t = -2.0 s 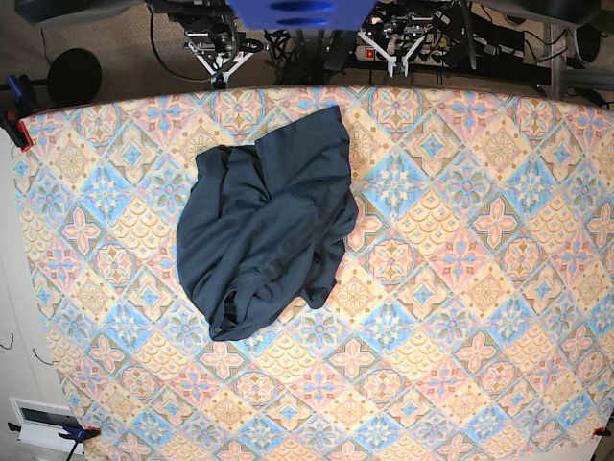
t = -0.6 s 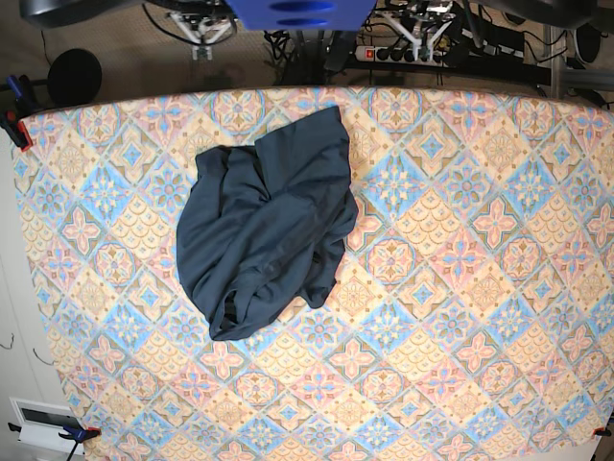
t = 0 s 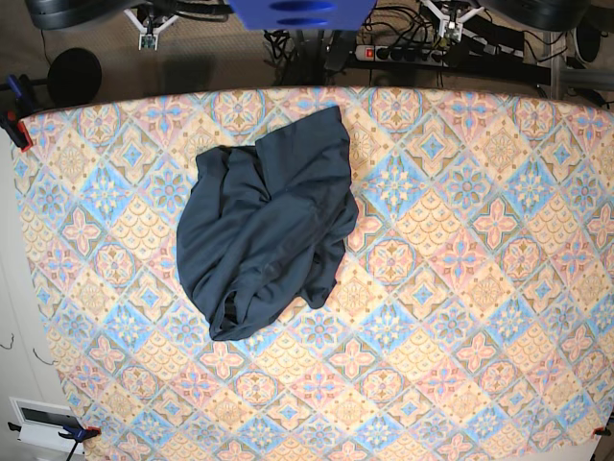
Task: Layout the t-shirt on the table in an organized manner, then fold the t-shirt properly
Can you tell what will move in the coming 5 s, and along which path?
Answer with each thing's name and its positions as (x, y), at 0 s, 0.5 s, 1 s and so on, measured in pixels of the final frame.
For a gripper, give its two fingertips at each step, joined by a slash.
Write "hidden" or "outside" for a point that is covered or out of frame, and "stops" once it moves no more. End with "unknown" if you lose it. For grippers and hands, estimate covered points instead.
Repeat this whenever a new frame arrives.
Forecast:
dark blue t-shirt: (267, 226) (267, 226) (267, 226) (267, 226) (275, 226) (343, 239) (352, 231) (360, 224) stops
robot's left gripper: (443, 20)/(442, 20) (429, 56)/(429, 56) (420, 128)/(419, 128) (380, 187)/(351, 179) (352, 203)/(352, 203) (489, 246)/(488, 246) (421, 180)/(420, 180) (364, 115)/(364, 114) (336, 105)/(336, 104) (332, 98)/(332, 98) (346, 121)/(345, 121)
robot's right gripper: (165, 16)/(165, 16) (134, 38)/(134, 38) (123, 104)/(123, 104) (207, 143)/(198, 145) (226, 171)/(216, 174) (221, 174)/(211, 177) (267, 202)/(251, 210) (313, 258)/(297, 271) (352, 218)/(331, 239) (342, 199)/(323, 219) (321, 251)/(320, 252)

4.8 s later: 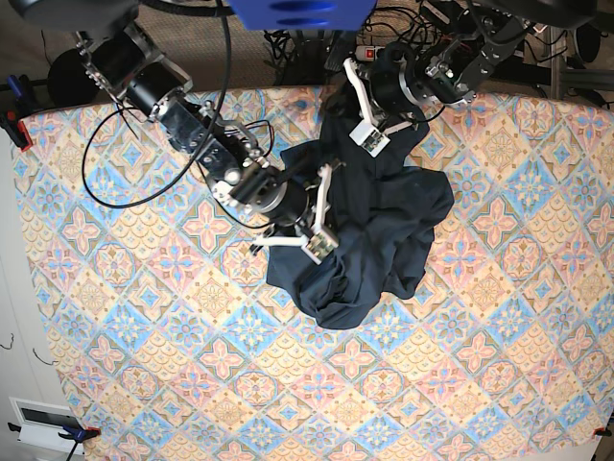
dark blue t-shirt: (361, 218) (359, 222) (334, 231) (297, 243) (257, 283) (251, 279) (253, 267) (252, 262) (250, 262) (248, 263) (244, 260)
robot's left gripper: (334, 101)/(333, 101) (348, 138)/(348, 138) (336, 147)/(335, 147) (344, 159)/(344, 159) (397, 185)/(396, 185) (407, 186)/(406, 186) (408, 191)/(408, 191) (409, 187)/(408, 187) (408, 186)/(408, 186) (408, 186)/(408, 186) (410, 198)/(409, 198)
robot's right gripper: (326, 219)/(325, 220) (279, 252)/(278, 252) (233, 251)/(232, 251) (162, 280)/(160, 280) (157, 394)/(156, 395) (130, 362)/(129, 362) (91, 255)/(67, 251) (213, 225)/(187, 229) (252, 246)/(225, 260) (248, 253)/(224, 268) (206, 298)/(205, 299)

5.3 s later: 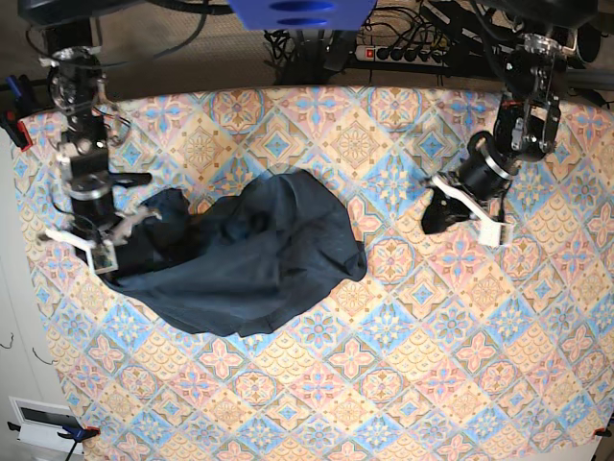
dark blue t-shirt: (240, 255) (198, 242) (185, 244) (191, 254) (239, 240) (265, 222) (278, 208) stops
robot's left gripper: (416, 217)/(415, 217) (407, 238)/(407, 238) (351, 245)/(326, 246) (335, 247)/(334, 247) (432, 238)/(432, 238) (429, 144)/(422, 143) (419, 255)/(399, 269) (386, 262)/(359, 272) (406, 246)/(380, 257) (414, 253)/(388, 264) (423, 242)/(397, 254)
robot's right gripper: (117, 273)/(116, 273) (4, 255)/(2, 254) (5, 229)/(4, 229) (6, 228)/(5, 228) (34, 246)/(33, 246) (51, 249)/(50, 249) stops

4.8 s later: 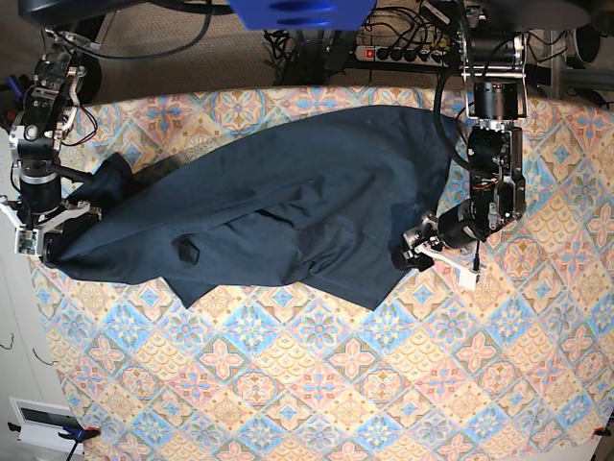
dark blue t-shirt: (278, 208) (278, 208) (278, 211) (281, 232) (293, 281) (305, 330) (311, 341) (302, 264) (299, 249) stops
robot's left gripper: (420, 244)/(394, 256) (405, 242)/(379, 252) (389, 248)/(382, 250) (442, 336)/(441, 336) (516, 445)/(515, 446) outside (532, 331)/(531, 331) (515, 186)/(514, 187) (497, 149)/(482, 156) (523, 165)/(508, 177) (552, 167)/(539, 182)
robot's right gripper: (51, 250)/(50, 250) (51, 250)/(49, 250) (51, 250)/(50, 250) (50, 251)/(49, 251) (52, 334)/(51, 334) outside (85, 315)/(84, 316) (111, 156)/(107, 158) (98, 134)/(76, 137) (150, 226)/(128, 234) (156, 193)/(135, 200)

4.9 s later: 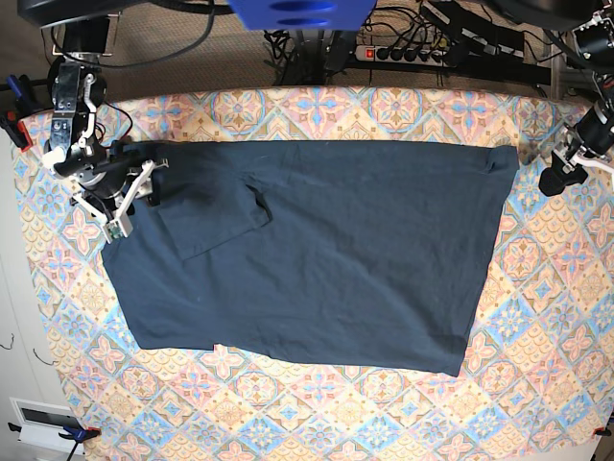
dark blue t-shirt: (299, 249) (299, 249) (292, 249) (289, 250) (289, 250) (289, 250) (289, 250) (289, 250) (287, 250) stops
robot's left gripper: (548, 171)/(535, 185) (555, 167)/(542, 181) (553, 166)/(540, 181) (478, 149)/(455, 153) (462, 153)/(441, 152) (462, 177)/(462, 177) (474, 175)/(440, 167) (454, 159)/(444, 156) (457, 139)/(456, 139) (499, 207)/(498, 207) (451, 241)/(451, 241)
robot's right gripper: (157, 197)/(136, 205) (148, 180)/(143, 181) (105, 196)/(103, 196) (119, 193)/(106, 195) (120, 193)/(107, 195) (120, 195)/(107, 196) (121, 194)/(107, 196) (121, 194)/(107, 196) (120, 193)/(107, 195) (111, 190)/(98, 191) (116, 194)/(103, 196)

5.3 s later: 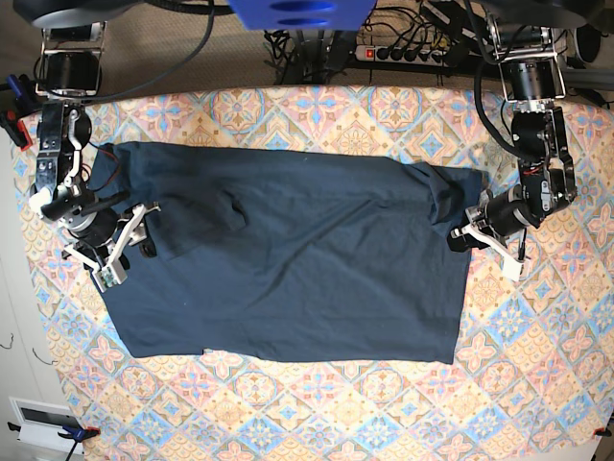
robot's right gripper: (148, 239)/(125, 249) (148, 209)/(126, 216) (149, 199)/(141, 202) (136, 183)/(117, 189) (132, 177)/(128, 178) (115, 192)/(111, 193) (126, 171)/(109, 176) (140, 166)/(139, 166) (114, 175)/(113, 175) (123, 163)/(105, 171) (139, 156)/(120, 167)

